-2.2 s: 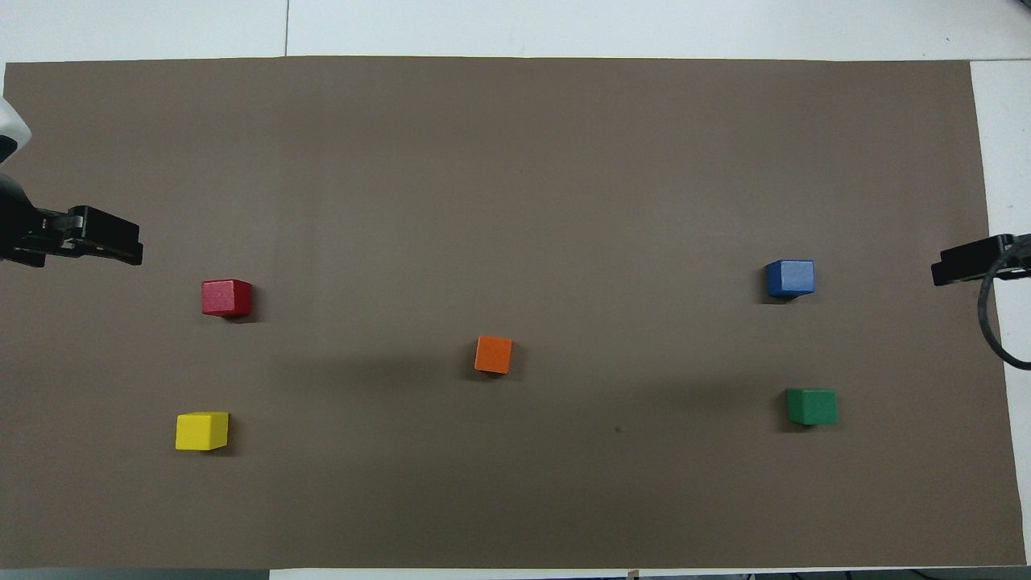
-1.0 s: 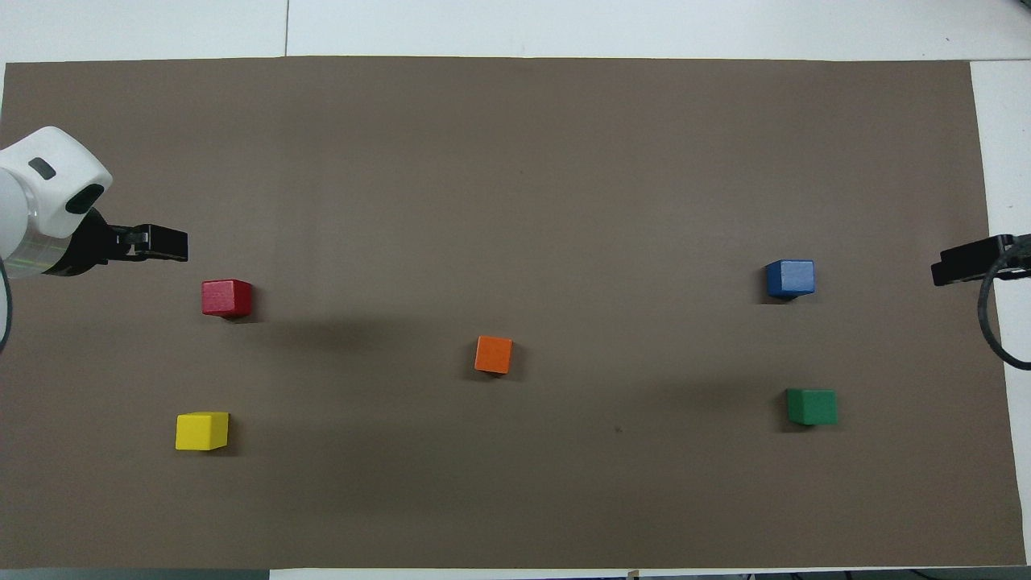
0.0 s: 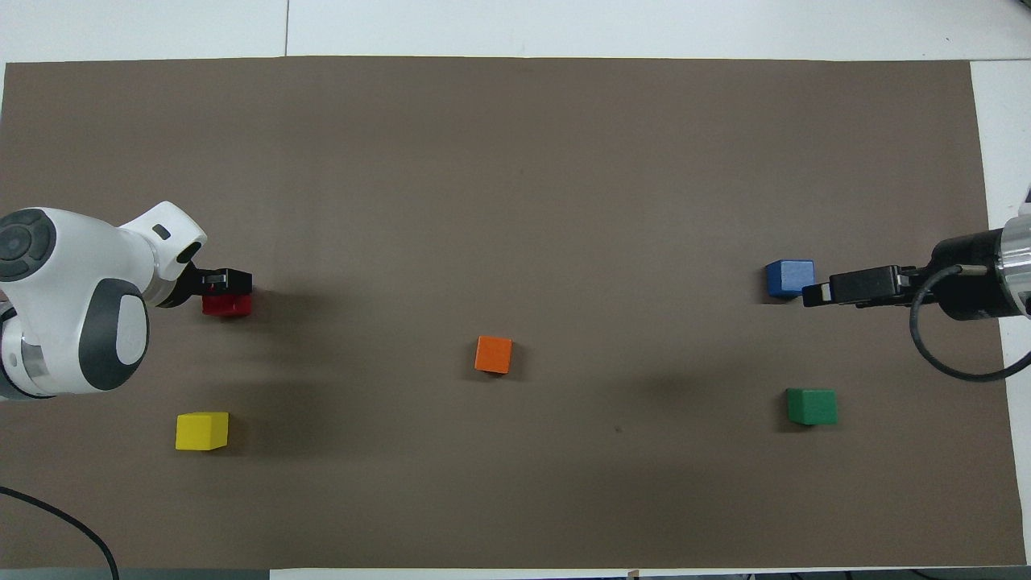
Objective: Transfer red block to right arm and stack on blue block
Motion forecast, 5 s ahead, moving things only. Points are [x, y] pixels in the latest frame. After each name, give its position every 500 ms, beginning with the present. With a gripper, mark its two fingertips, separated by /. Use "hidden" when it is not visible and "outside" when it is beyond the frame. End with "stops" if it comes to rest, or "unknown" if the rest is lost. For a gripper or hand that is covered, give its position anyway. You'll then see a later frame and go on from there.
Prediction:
red block: [227, 298] [227, 298] [240, 277] [399, 315] [574, 351] [624, 368] [626, 374] [623, 377] [620, 379] [611, 364] [640, 346]
left gripper: [248, 279]/[248, 292] [238, 282]/[236, 301] [264, 259]/[222, 288] [421, 290]/[395, 343] [584, 322]/[578, 383] [629, 340]/[631, 399] [629, 345]/[634, 403] [624, 343]/[635, 409] [557, 309]/[570, 396] [395, 259]/[389, 352] [229, 246]/[231, 294]
right gripper: [804, 298]/[818, 290] [801, 322]/[812, 317] [754, 340]/[765, 335] [697, 353]/[712, 347] [652, 366]/[669, 358] [635, 371]/[649, 363] [634, 375]/[644, 365] [632, 386]/[638, 369] [628, 392]/[634, 371] [612, 376]/[622, 357] [629, 358]/[643, 341]

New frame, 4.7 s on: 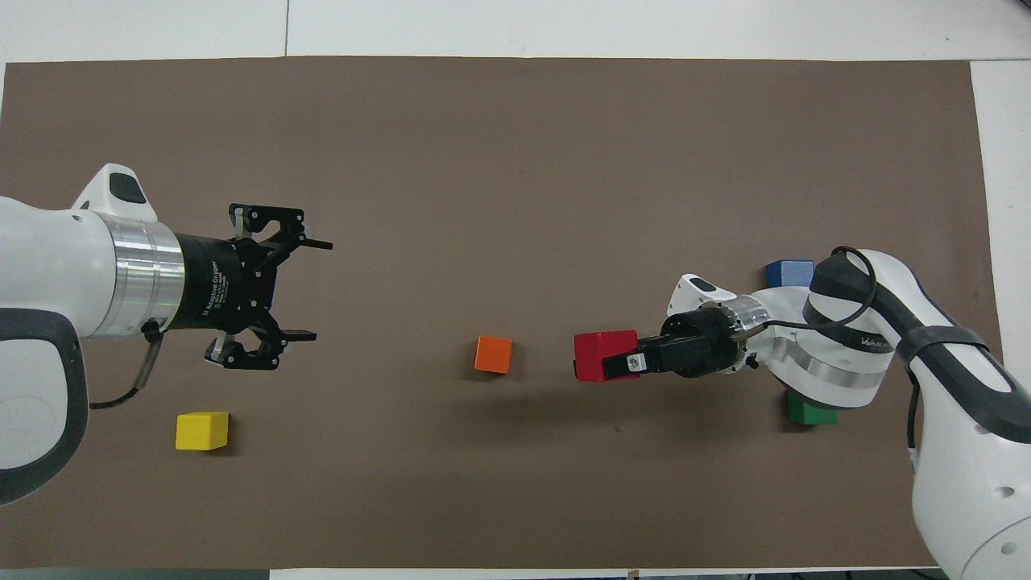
red block: [607, 356] [656, 341] [749, 351] [825, 303] [834, 281] [824, 269] [811, 266] stops
left gripper: [332, 245]/[316, 335] [178, 246]/[189, 273] [151, 221]/[155, 243] [144, 207]/[147, 232] [171, 235]/[172, 261] [184, 243]/[184, 270] [176, 228]/[178, 254] [167, 218]/[170, 243] [161, 215]/[164, 241] stops
right gripper: [604, 367]/[615, 350] [642, 354]/[656, 336] [728, 372]/[741, 343] [797, 321]/[813, 296] [818, 295]/[822, 271] [815, 283]/[815, 257] [803, 281]/[803, 254] [798, 280]/[798, 252] [798, 280]/[798, 250] [787, 279]/[785, 252] [827, 250]/[826, 234]

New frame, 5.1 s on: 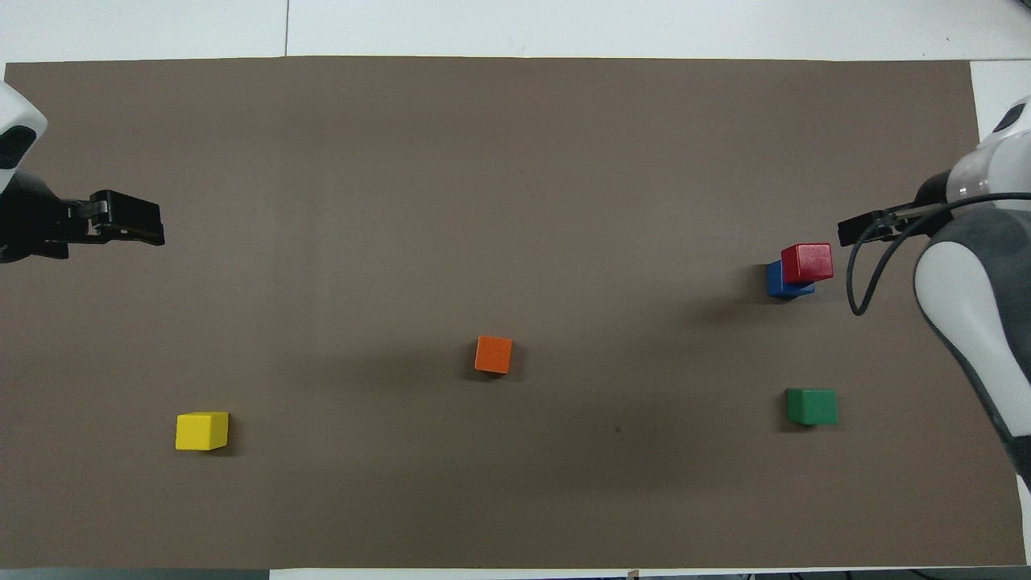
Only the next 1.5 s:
right gripper: [841, 240]/[841, 227] [915, 271]/[920, 255] [972, 280]/[982, 261] [965, 288]/[975, 269]

